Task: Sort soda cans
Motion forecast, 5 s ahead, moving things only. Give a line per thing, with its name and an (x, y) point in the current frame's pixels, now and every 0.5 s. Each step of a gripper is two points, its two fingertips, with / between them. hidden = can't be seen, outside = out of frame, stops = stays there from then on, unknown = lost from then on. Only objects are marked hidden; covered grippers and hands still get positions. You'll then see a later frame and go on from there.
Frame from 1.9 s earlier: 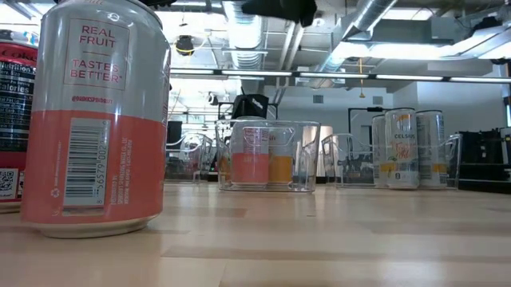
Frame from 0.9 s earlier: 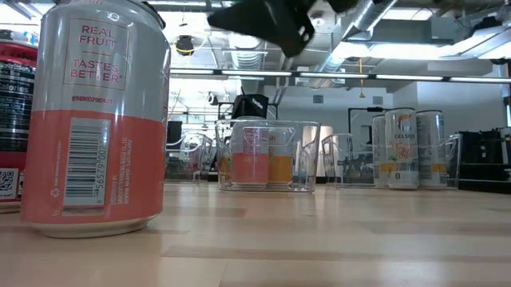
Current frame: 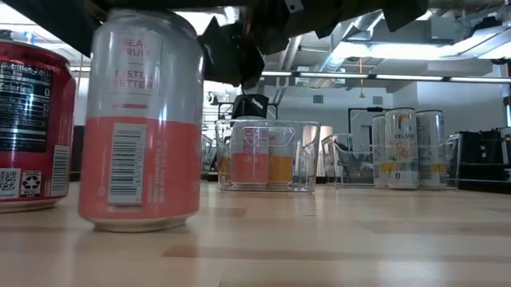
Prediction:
pink and white Spindrift can: (144, 120) (155, 121) (161, 121) (217, 41) (262, 45) (289, 77) (283, 133) (275, 154) stops
pink and white Spindrift can: (250, 152) (250, 152) (250, 152) (250, 152) (250, 152) (250, 152) (245, 152) (238, 153) stops
robot's left gripper: (161, 74)/(108, 37) (169, 76)/(123, 42) (175, 74)/(139, 45) (180, 34)/outside (171, 35)/(154, 7) (173, 33)/(157, 8) (174, 36)/(160, 14) (170, 42)/(156, 23) (155, 57)/(154, 50) (134, 70)/(133, 69) (146, 68)/(147, 70)
robot's right gripper: (122, 1)/(155, 68) (138, 48)/(168, 98) (148, 48)/(169, 86) outside/(220, 27) outside (279, 60)/(292, 70) (268, 108)/(282, 116) (258, 131)/(276, 138) (262, 74)/(279, 88) (272, 26)/(289, 46) outside/(266, 18)

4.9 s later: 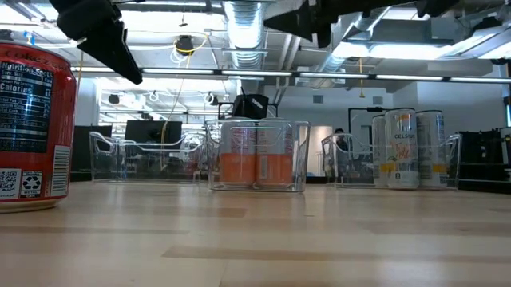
red Coke Zero can: hidden hidden hidden hidden hidden hidden hidden hidden hidden (110, 119) (172, 98)
robot's left gripper: (143, 69)/(144, 72) (84, 66)/(67, 51) (65, 71)/(40, 56) (62, 82)/(28, 67) (64, 68)/(21, 43) (64, 86)/(20, 68) (67, 97)/(18, 79) (71, 98)/(34, 88) (81, 99)/(56, 96) (131, 77)/(128, 76) (179, 64)/(187, 63)
robot's right gripper: outside/(266, 24) outside outside outside outside outside outside outside outside/(278, 0) outside/(282, 15) outside/(286, 8)

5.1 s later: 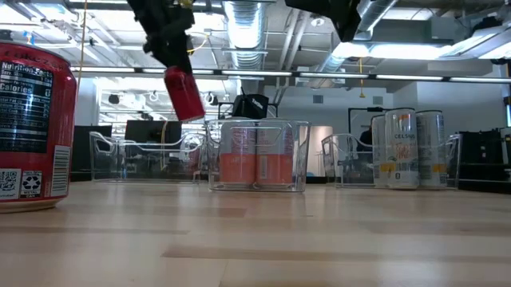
red Coke Zero can: (24, 126) (24, 126) (24, 126) (24, 126) (24, 126) (24, 126) (24, 126) (24, 126) (26, 126) (38, 126) (54, 128)
red Coke Zero can: (184, 93) (186, 116) (187, 138) (188, 156) stops
robot's left gripper: (183, 68)/(191, 66) (180, 113)/(189, 114) (188, 133)/(197, 133) (187, 119)/(200, 118) (181, 86)/(196, 80) (163, 64)/(174, 52) (148, 81)/(147, 61) (132, 55)/(100, 14) (96, 70)/(31, 20) (111, 75)/(41, 27) (137, 68)/(93, 33)
robot's right gripper: outside/(287, 6) outside/(289, 16) outside/(290, 22) outside/(292, 26) outside/(292, 25) outside/(293, 13) outside/(291, 18) outside/(292, 18) outside/(295, 27) stops

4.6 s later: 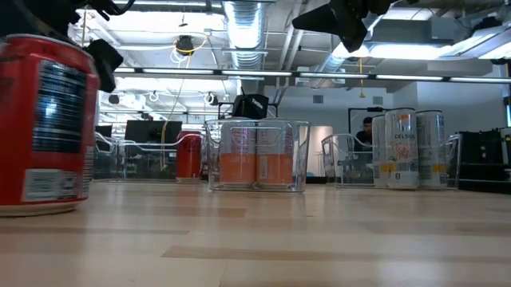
red Coke Zero can: (40, 126) (57, 128) (74, 131) (92, 133) (111, 136) (136, 118) (162, 95) (175, 102) (178, 128) (182, 155) (182, 155)
robot's left gripper: (118, 77)/(56, 34) (137, 60)/(93, 22) (128, 64)/(61, 21) (135, 99)/(73, 73) (147, 106)/(110, 88) (177, 71)/(169, 59) (177, 48)/(184, 46) (180, 95)/(192, 94) (178, 126)/(192, 124) (186, 133)/(202, 131) (167, 79)/(178, 69)
robot's right gripper: outside/(295, 26) outside/(295, 27) outside/(295, 27) outside/(295, 27) outside/(295, 27) outside/(296, 28) (292, 2)/(292, 32) (293, 3)/(293, 33) (294, 7)/(294, 37) stops

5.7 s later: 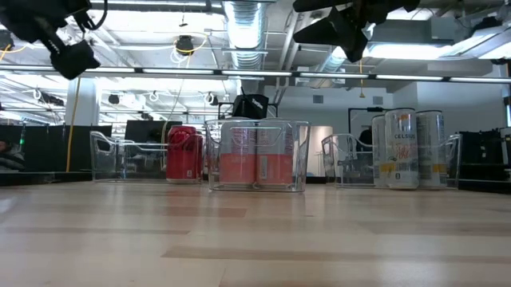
red Coke Zero can: hidden hidden hidden hidden hidden hidden hidden hidden (161, 117) (158, 148) (159, 154)
robot's left gripper: (101, 54)/(70, 7) (88, 62)/(17, 7) (32, 7)/outside outside outside outside (147, 32)/(147, 28) (175, 74)/(182, 73) (161, 102)/(169, 101) (159, 133)/(169, 132) (157, 133)/(169, 134)
robot's right gripper: (294, 11)/(295, 40) (294, 14)/(296, 44) (294, 15)/(296, 44) (297, 19)/(300, 49) (298, 17)/(301, 48) (298, 19)/(301, 49) (297, 19)/(300, 49) (297, 19)/(300, 49) (299, 22)/(301, 51) (302, 23)/(304, 52) (304, 22)/(307, 53)

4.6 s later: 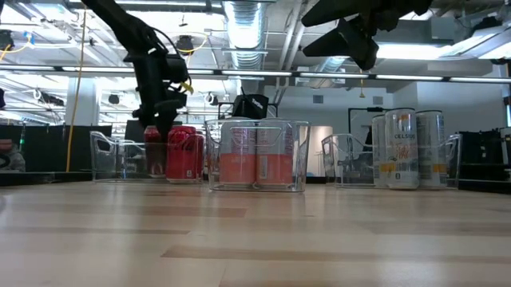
robot's left gripper: (158, 136)/(169, 136) (155, 123)/(167, 125) (146, 47)/(154, 35) (117, 65)/(110, 35) (132, 82)/(118, 51) (139, 84)/(113, 55) (106, 69)/(51, 31) (84, 43)/outside (65, 55)/outside outside outside
robot's right gripper: (302, 26)/(305, 55) (306, 20)/(308, 51) (305, 13)/(306, 46) outside/(305, 32) (304, 1)/(304, 36) outside/(312, 34) (316, 0)/(314, 37) (315, 3)/(314, 39) (317, 10)/(317, 45) (315, 17)/(316, 50) (321, 35)/(323, 65)

